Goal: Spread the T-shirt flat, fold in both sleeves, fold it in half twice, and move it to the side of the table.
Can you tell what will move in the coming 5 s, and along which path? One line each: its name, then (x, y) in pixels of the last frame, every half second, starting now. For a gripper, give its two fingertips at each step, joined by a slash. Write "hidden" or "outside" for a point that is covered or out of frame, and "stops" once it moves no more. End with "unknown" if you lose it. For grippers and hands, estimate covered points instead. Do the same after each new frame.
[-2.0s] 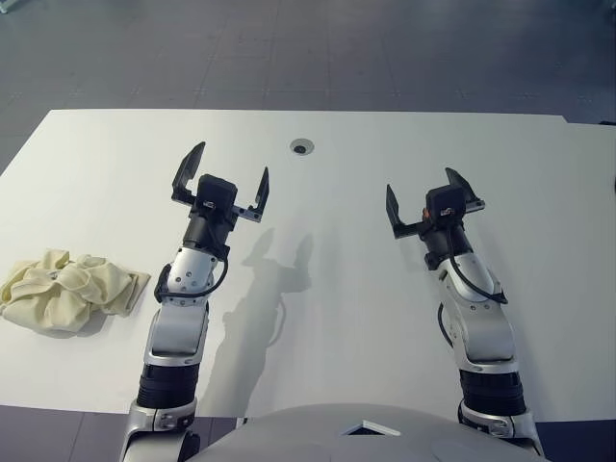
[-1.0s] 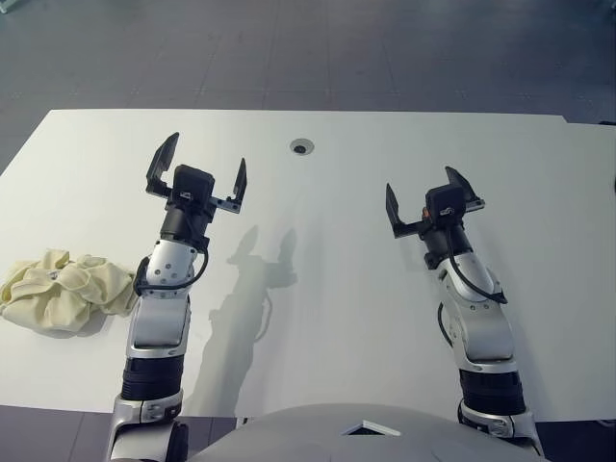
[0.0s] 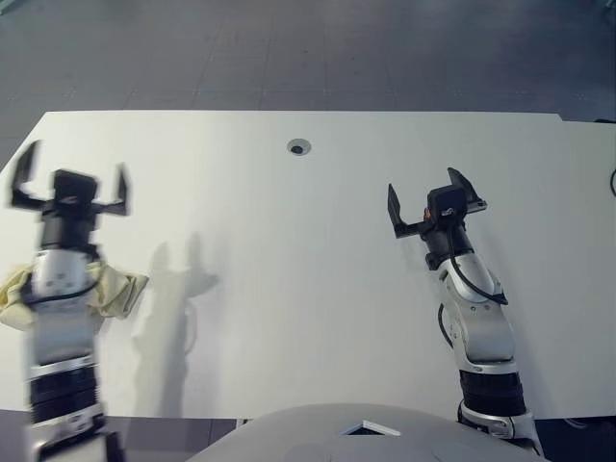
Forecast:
pale yellow T-shirt: (70, 291) (72, 290) (136, 269) (266, 252) (321, 250) stops
left gripper: (38, 141)/(122, 164) outside (94, 231)/(146, 268) (193, 226)/(231, 255) (223, 195)/(276, 224) (259, 185)/(287, 238) (280, 199)/(301, 252) (282, 210)/(298, 256) (284, 221)/(294, 260) (284, 225)/(292, 263) (281, 204)/(293, 255)
right gripper: (390, 183)/(449, 167) (391, 188)/(449, 172) (392, 189)/(451, 174) (412, 166)/(473, 148) (410, 185)/(468, 157) (370, 268)/(393, 244) (366, 262)/(376, 256) (368, 245)/(377, 240) (370, 228)/(378, 223) (372, 215)/(378, 210) (371, 215)/(378, 210)

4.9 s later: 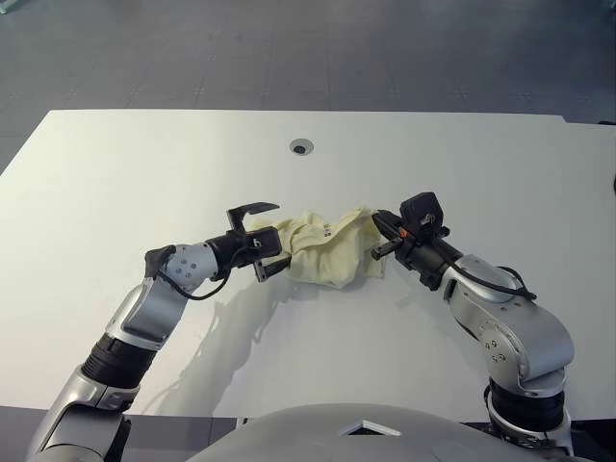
pale yellow T-shirt: (321, 247) (321, 247) (321, 247) (321, 247) (321, 222) (327, 186) (330, 120) (332, 117) (335, 197) (335, 262) (336, 299)
left gripper: (280, 206)/(293, 258) (283, 194)/(296, 242) (285, 214)/(292, 242) (288, 234)/(287, 242) (268, 178)/(268, 184) (268, 110)/(268, 116) (274, 38)/(274, 44) (282, 53)/(282, 59) (283, 212)/(282, 217) (288, 297)/(285, 313) (278, 250)/(281, 283)
right gripper: (372, 215)/(378, 210) (371, 217)/(376, 211) (370, 216)/(375, 210) (370, 216)/(374, 210) (390, 177)/(395, 170) (404, 102)/(409, 95) (417, 22)/(421, 16) (425, 46)/(430, 38) (419, 223)/(423, 216) (422, 309)/(422, 298) (427, 285)/(434, 264)

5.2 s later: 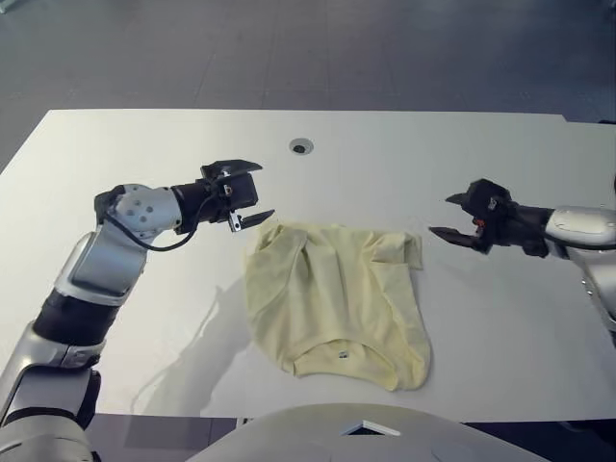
pale yellow T-shirt: (337, 301) (337, 301) (337, 269) (333, 248) (333, 248) (333, 248) (332, 247) (331, 231) (336, 180) (332, 116) (331, 100)
left gripper: (263, 167)/(275, 210) (266, 177)/(279, 226) (256, 167)/(269, 213) (249, 114)/(270, 167) (275, 243)/(286, 282) (294, 273)/(298, 328) (299, 281)/(300, 309) (294, 264)/(291, 274) (283, 156)/(283, 165) (270, 58)/(270, 62) (263, 43)/(262, 45)
right gripper: (428, 228)/(445, 200) (414, 236)/(438, 208) (398, 199)/(418, 168) (404, 152)/(445, 112) (398, 275)/(426, 229) (399, 330)/(407, 285) (390, 310)/(395, 290) (392, 259)/(395, 252) (407, 139)/(416, 132) (419, 52)/(425, 49) (424, 45)/(429, 43)

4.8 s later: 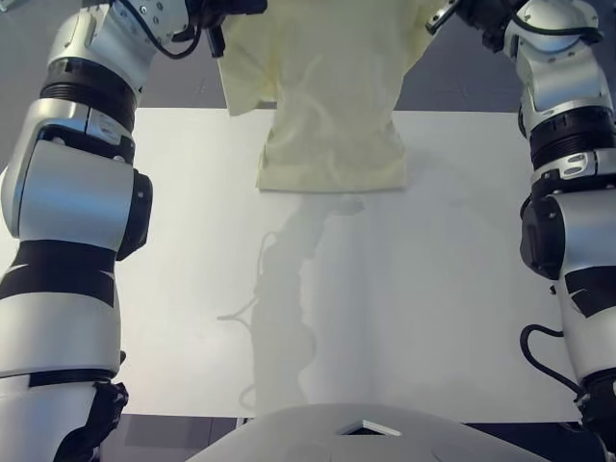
pale yellow T-shirt: (329, 77) (333, 134) (337, 191) (334, 287) (334, 292) (329, 280) (317, 263) (308, 255) (308, 255) (309, 254) (313, 249)
left gripper: (262, 0)/(262, 0) (264, 107)/(262, 112) (267, 215)/(263, 223) (259, 361)/(255, 375) (260, 200)/(264, 242) (267, 179)/(273, 212) (259, 150)/(272, 190) (256, 131)/(277, 178) (269, 162)/(291, 207) (269, 170)/(290, 213) (261, 157)/(284, 199)
right gripper: (425, 0)/(430, 0) (422, 112)/(427, 107) (419, 224)/(424, 214) (413, 359)/(413, 344) (402, 231)/(415, 205) (381, 201)/(389, 179) (377, 167)/(400, 140) (394, 213)/(427, 176) (386, 276)/(408, 230) (392, 275)/(415, 233) (429, 283)/(454, 240)

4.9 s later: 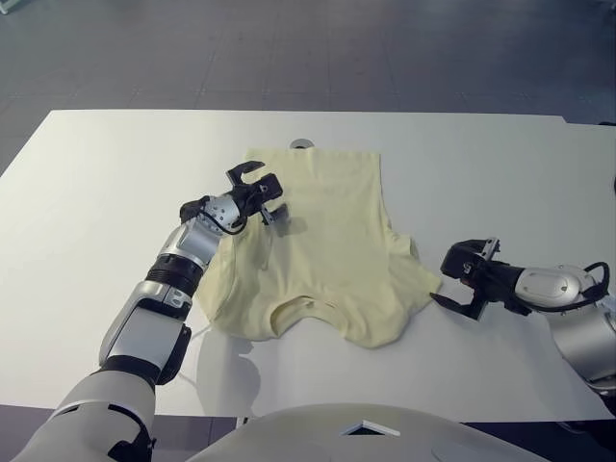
left gripper: (265, 164)/(287, 205) (246, 128)/(272, 177) (189, 215)/(219, 240) (159, 269)/(193, 278) (174, 271)/(199, 275) (190, 270)/(192, 274) (208, 257)/(211, 260) (267, 270)/(270, 274) (253, 246)/(274, 264) (239, 237)/(269, 260) (224, 227)/(263, 257)
right gripper: (429, 294)/(450, 250) (427, 242)/(470, 200) (401, 237)/(443, 198) (387, 236)/(426, 198) (388, 237)/(426, 199) (388, 238)/(426, 199) (391, 240)/(428, 201) (407, 243)/(455, 218) (423, 287)/(456, 280) (401, 277)/(421, 271) (378, 267)/(385, 262)

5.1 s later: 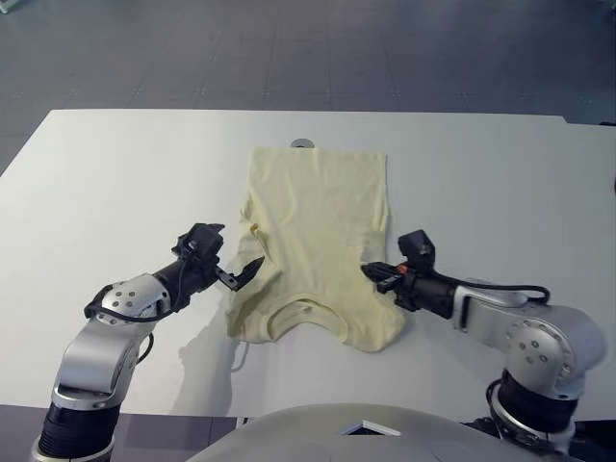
pale yellow T-shirt: (316, 249) (315, 249) (314, 248) (314, 248) (314, 248) (314, 248) (315, 249) (319, 262) (328, 302) (326, 325) (325, 313)
left gripper: (225, 225)/(265, 256) (220, 241)/(253, 278) (214, 256)/(241, 301) (217, 268)/(236, 313) (227, 276)/(236, 318) (236, 284)/(235, 323) (247, 298)/(238, 321) (245, 321)/(238, 329) (238, 354)/(235, 364) (218, 374)/(215, 387) (233, 280)/(233, 295)
right gripper: (361, 268)/(368, 263) (372, 290)/(385, 268) (383, 313)/(402, 274) (386, 325)/(403, 279) (385, 329)/(392, 283) (384, 333)/(382, 287) (387, 332)/(379, 298) (395, 342)/(387, 332) (432, 372)/(428, 356) (441, 368)/(455, 345) (402, 282)/(417, 266)

